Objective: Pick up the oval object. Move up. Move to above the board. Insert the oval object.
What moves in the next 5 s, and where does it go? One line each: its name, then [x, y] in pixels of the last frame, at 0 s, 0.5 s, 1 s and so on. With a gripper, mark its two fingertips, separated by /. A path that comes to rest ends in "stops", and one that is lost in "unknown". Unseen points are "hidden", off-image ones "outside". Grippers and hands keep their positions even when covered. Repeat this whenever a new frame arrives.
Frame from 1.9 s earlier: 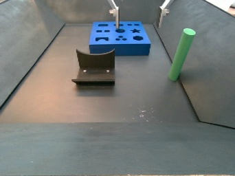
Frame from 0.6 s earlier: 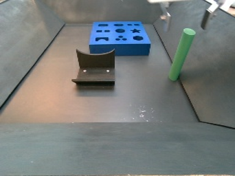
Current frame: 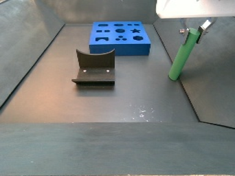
green oval peg: [184, 55] [183, 53] [182, 52] [185, 44] [192, 32] [197, 20] [201, 9] [204, 0] stops
gripper: [183, 42]/[196, 42] [181, 40]/[194, 40] [179, 39]/[193, 39] [181, 32]/[195, 32] [187, 17]/[202, 17] outside outside stops

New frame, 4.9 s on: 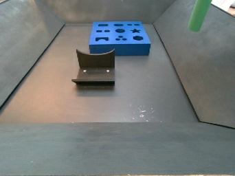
green oval peg: [204, 0] [204, 0] [204, 0] [198, 0] [193, 0] hidden hidden hidden [126, 0] [122, 0] [119, 0]

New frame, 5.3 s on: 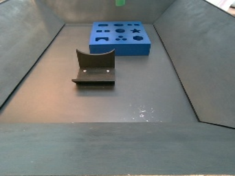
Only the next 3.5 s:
green oval peg: [120, 0] [120, 0] [120, 0] [119, 0] [117, 0] [118, 3] [118, 7] [118, 13]
gripper: outside outside outside outside outside outside outside [117, 2]/[118, 5]

